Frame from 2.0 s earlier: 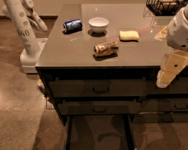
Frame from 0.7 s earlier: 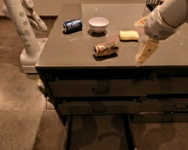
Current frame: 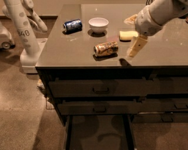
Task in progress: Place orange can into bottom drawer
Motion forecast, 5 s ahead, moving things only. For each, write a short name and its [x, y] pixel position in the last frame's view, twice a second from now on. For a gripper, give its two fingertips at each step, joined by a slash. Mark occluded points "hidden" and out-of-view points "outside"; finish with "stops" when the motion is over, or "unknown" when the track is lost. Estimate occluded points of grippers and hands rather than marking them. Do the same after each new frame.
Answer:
orange can: [106, 49] [106, 49] [106, 49] [106, 49] [106, 49] [110, 43] [110, 42] [107, 51] [100, 65] [94, 79] [90, 93]
robot gripper: [125, 22]/[129, 57] [117, 27]/[121, 57] [108, 33]/[113, 57] [103, 39]/[107, 56] [102, 43]/[105, 54] [105, 37]/[108, 49] [105, 36]/[109, 48] [102, 44]/[106, 57] [95, 57]/[100, 71] [89, 70]/[93, 85] [85, 84]/[89, 99]

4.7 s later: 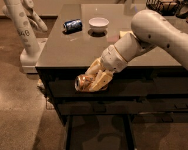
orange can: [91, 83] [89, 97] [86, 112] [84, 124] [83, 134] [81, 144] [82, 148] [84, 149] [86, 149] [89, 148] [90, 147]
robot gripper: [86, 74]/[91, 90] [85, 89]/[88, 104] [83, 103]/[85, 118] [82, 116]/[83, 130] [82, 125]/[82, 139] [81, 135]/[81, 147] [83, 142]/[82, 149] [85, 145]/[85, 149] [88, 145]/[86, 149] [90, 144]/[87, 149] [91, 142]/[87, 149]

